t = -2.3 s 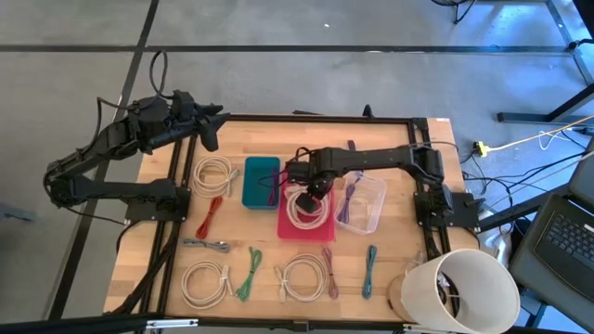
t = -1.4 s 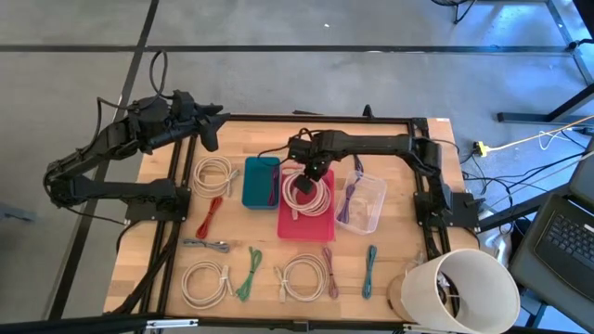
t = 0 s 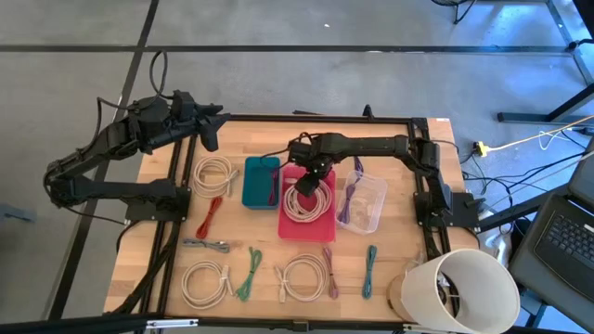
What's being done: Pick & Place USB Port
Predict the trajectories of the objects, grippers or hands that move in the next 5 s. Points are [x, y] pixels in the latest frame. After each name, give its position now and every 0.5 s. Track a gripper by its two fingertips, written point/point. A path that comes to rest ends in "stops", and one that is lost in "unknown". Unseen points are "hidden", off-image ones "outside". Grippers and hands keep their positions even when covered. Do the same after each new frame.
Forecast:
gray bundled cable: [207, 245] [207, 245] [207, 245] [207, 245] [207, 245] [207, 245] [205, 246] [208, 239] [233, 201] [259, 163] [267, 168]
robot's left gripper: [223, 107]/[230, 114] [223, 108]/[230, 114] [212, 147]/[218, 152] [213, 208]/[214, 217] [212, 234]/[211, 243] [214, 241]/[211, 251] [215, 240]/[213, 248] [211, 246]/[211, 246] [240, 220]/[240, 221] [265, 152]/[265, 152] [271, 160]/[271, 160]
robot's right gripper: [311, 184]/[317, 177] [324, 171]/[329, 162] [341, 139]/[349, 131] [352, 128]/[360, 120] stops

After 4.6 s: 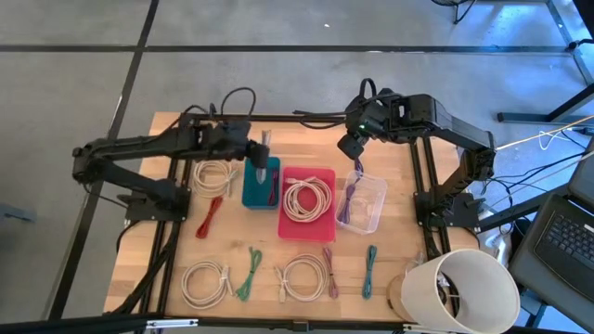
gray bundled cable: [264, 156] [268, 172] [267, 184] stops
robot's left gripper: [264, 147]/[264, 147] [271, 163]/[271, 163] [270, 174]/[270, 174] [270, 177]/[270, 177] [273, 175]/[276, 176] [273, 167]/[280, 169] [270, 141]/[276, 145] [253, 132]/[258, 138] [213, 138]/[218, 145] [192, 151]/[197, 158] [207, 173]/[209, 181]
robot's right gripper: [350, 125]/[357, 116] [352, 126]/[358, 116] [353, 127]/[359, 117] [353, 127]/[359, 117] [353, 127]/[359, 117] [353, 127]/[359, 117] [342, 123]/[350, 115] [345, 148]/[353, 141] [365, 178]/[374, 173] [369, 183]/[378, 178] [369, 182]/[378, 176]

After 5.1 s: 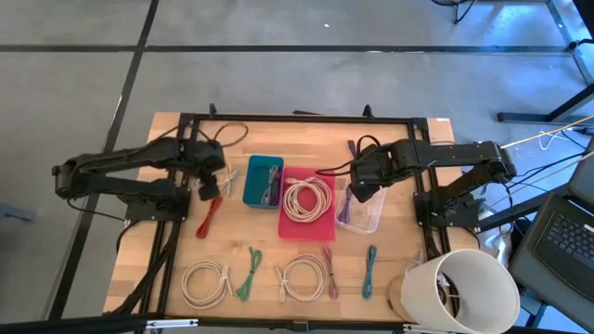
white coiled cable: [213, 176] [213, 176] [213, 176] [211, 176] [210, 165] [216, 140] [250, 147] [291, 161] [301, 170] [304, 178] [308, 186]
robot's left gripper: [215, 172]/[218, 179] [218, 176]/[222, 182] [222, 178]/[227, 183] [223, 181]/[228, 185] [214, 180]/[214, 181] [226, 152]/[227, 152] [260, 129]/[260, 129] [284, 170]/[284, 171] [298, 188]/[298, 189] [300, 193]/[299, 193] [297, 196]/[297, 196]
robot's right gripper: [369, 182]/[378, 176] [369, 181]/[377, 175] [369, 181]/[377, 175] [369, 180]/[377, 174] [369, 180]/[377, 173] [369, 179]/[377, 173] [369, 179]/[377, 173] [373, 161]/[381, 155] [388, 143]/[397, 138] [390, 137]/[400, 132] [390, 136]/[400, 131]

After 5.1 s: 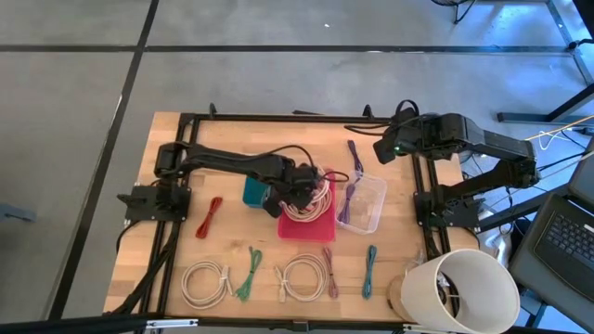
robot's left gripper: [297, 197]/[297, 197] [297, 201]/[297, 201] [304, 200]/[302, 202] [306, 192]/[301, 198] [307, 183]/[303, 192] [286, 139]/[287, 148] [223, 109]/[225, 117] [194, 105]/[195, 113] [195, 115]/[197, 123] stops
robot's right gripper: [390, 136]/[400, 131] [390, 136]/[400, 131] [390, 136]/[400, 131] [390, 136]/[400, 131] [390, 137]/[400, 131] [380, 158]/[388, 154] [348, 213]/[356, 209] [333, 249]/[342, 246] [332, 264]/[340, 260] [331, 275]/[340, 271] [327, 280]/[335, 276]

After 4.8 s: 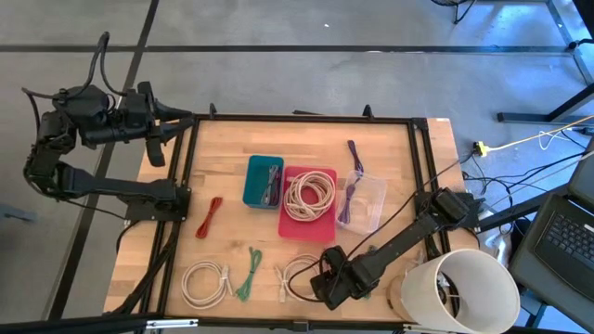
pink bundled cable: [330, 273] hidden [334, 276] hidden hidden [363, 203] [360, 199] [355, 199] stops
robot's right gripper: [328, 279]/[336, 275] [332, 277]/[333, 276] [337, 279]/[337, 279] [349, 257]/[349, 257] [364, 223]/[364, 223] [365, 206]/[365, 206] [364, 205]/[364, 205] [355, 206]/[355, 206] [356, 202]/[356, 202] [351, 202]/[357, 203] [349, 197]/[359, 196]

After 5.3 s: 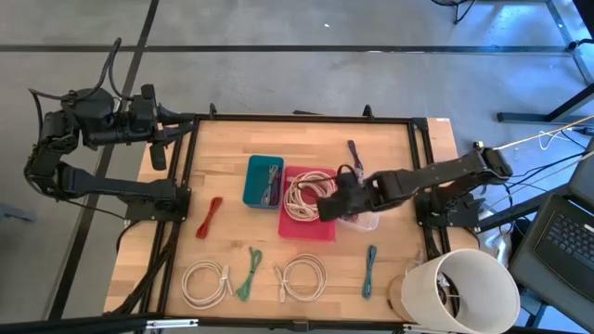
purple bundled cable: [356, 160] [356, 160] [356, 160] [356, 160] [356, 160] [356, 160] [356, 158] [352, 153] [341, 141] [323, 131] [317, 124]
robot's left gripper: [196, 121]/[197, 127] [193, 137]/[195, 142] [199, 138]/[200, 143] [208, 120]/[210, 125] [232, 117]/[234, 121] [241, 107]/[243, 112] [241, 107]/[243, 111] [241, 107]/[243, 111] [241, 107]/[243, 111] [262, 124]/[263, 129] [302, 124]/[302, 135]
robot's right gripper: [324, 210]/[333, 208] [307, 201]/[314, 198] [334, 152]/[344, 149] [357, 138]/[366, 135] [359, 154]/[367, 151] [353, 160]/[361, 158] [354, 164]/[360, 162] [354, 161]/[355, 161] [347, 142]/[347, 142] [325, 136]/[325, 136] [317, 130]/[318, 129]

